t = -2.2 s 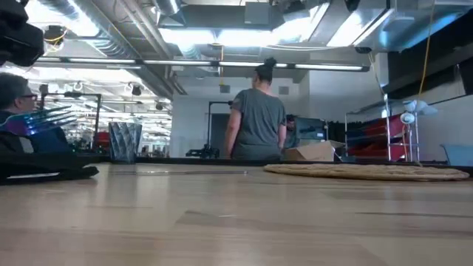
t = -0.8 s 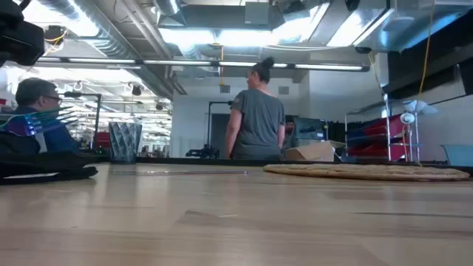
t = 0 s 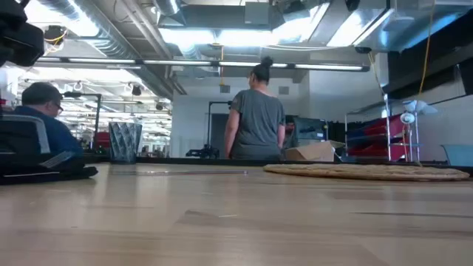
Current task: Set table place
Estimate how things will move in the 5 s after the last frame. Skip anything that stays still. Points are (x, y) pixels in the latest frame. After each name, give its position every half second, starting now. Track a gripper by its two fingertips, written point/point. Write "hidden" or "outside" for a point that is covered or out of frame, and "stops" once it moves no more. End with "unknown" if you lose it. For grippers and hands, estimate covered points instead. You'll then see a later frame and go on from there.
iridescent fork: (33, 165) (33, 165) (33, 165) (33, 165) (32, 164) (30, 164) (22, 163) (19, 157) stops
black cloth napkin: (41, 169) (41, 169) (41, 169) (41, 169) (39, 170) (37, 170) (31, 171) stops

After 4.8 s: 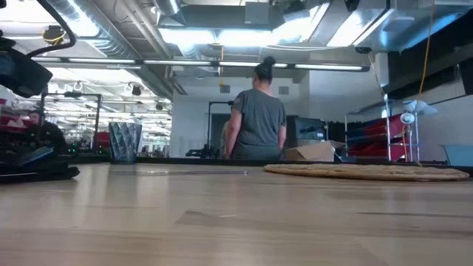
metal table knife: (178, 173) (178, 173) (178, 173) (178, 173) (178, 173) (178, 173) (178, 173) (178, 173) (178, 173) (178, 173) (201, 177)
left gripper: outside outside outside outside outside outside (65, 147)/(69, 145) (116, 141)/(120, 139) (135, 161)/(139, 159) (131, 173)/(136, 171) (170, 168)/(175, 166)
right gripper: outside outside outside outside outside outside outside (326, 18)/(323, 15) (330, 27)/(327, 24) stops

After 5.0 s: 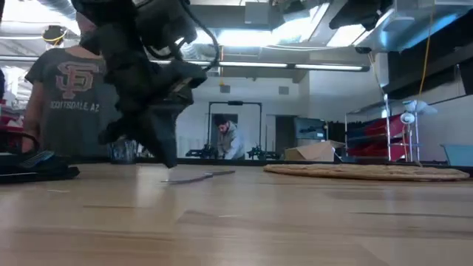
metal table knife: (201, 177) (204, 177) (208, 178) (211, 178) (211, 178) (211, 178) (212, 178) (212, 178) (219, 179) (225, 180) (225, 180)
left gripper: (170, 168)/(175, 166) (181, 171)/(186, 169) (192, 175)/(197, 172) (201, 177)/(206, 174) (201, 177)/(206, 174) (202, 177)/(207, 174) (206, 175)/(211, 172) (207, 176)/(212, 173) (214, 182)/(218, 179) (219, 182)/(223, 179) (220, 182)/(223, 179)
right gripper: (332, 30)/(329, 27) (327, 33)/(324, 30) (323, 36)/(320, 33) (319, 39)/(316, 35) (319, 39)/(316, 35) (319, 39)/(316, 35) (319, 39)/(316, 35) (319, 39)/(316, 35) (319, 39)/(316, 35) (323, 43)/(320, 39) (309, 75)/(306, 68)

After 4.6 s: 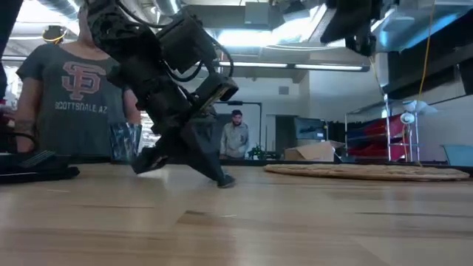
right gripper: (324, 44)/(321, 40) (306, 83)/(302, 75) (288, 121)/(283, 110) (270, 153)/(262, 141) (258, 165)/(246, 154) (255, 168)/(244, 156) (249, 166)/(242, 154) (247, 161)/(241, 151) (258, 174)/(251, 165) (260, 182)/(251, 173) (250, 180)/(240, 170)

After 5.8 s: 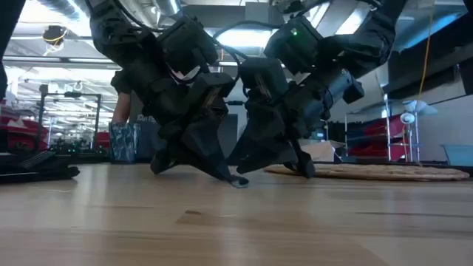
left gripper: (227, 181)/(231, 178) (227, 181)/(231, 178) (227, 181)/(231, 178) (226, 180)/(231, 177) (230, 179)/(235, 175) (232, 178)/(237, 174) (232, 178)/(237, 174) (235, 177)/(240, 174) (240, 176)/(245, 173) (237, 177)/(242, 174) (227, 179)/(233, 176)
right gripper: (239, 172)/(227, 163) (248, 179)/(239, 168) (249, 180)/(239, 165) stops

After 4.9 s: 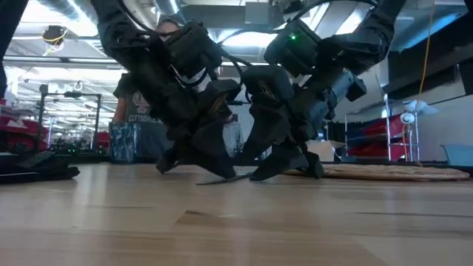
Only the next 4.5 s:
metal table knife: (229, 179) (212, 177) (194, 175) (194, 175) (197, 175) (212, 176) (230, 178) (236, 178) stops
left gripper: (230, 179)/(235, 176) (208, 177)/(213, 175) (190, 170)/(195, 167) (181, 164)/(186, 162) (174, 174)/(180, 172) (193, 178)/(199, 176) (213, 179)/(219, 177) (221, 178)/(227, 175) (221, 173)/(227, 170) (224, 171)/(230, 168)

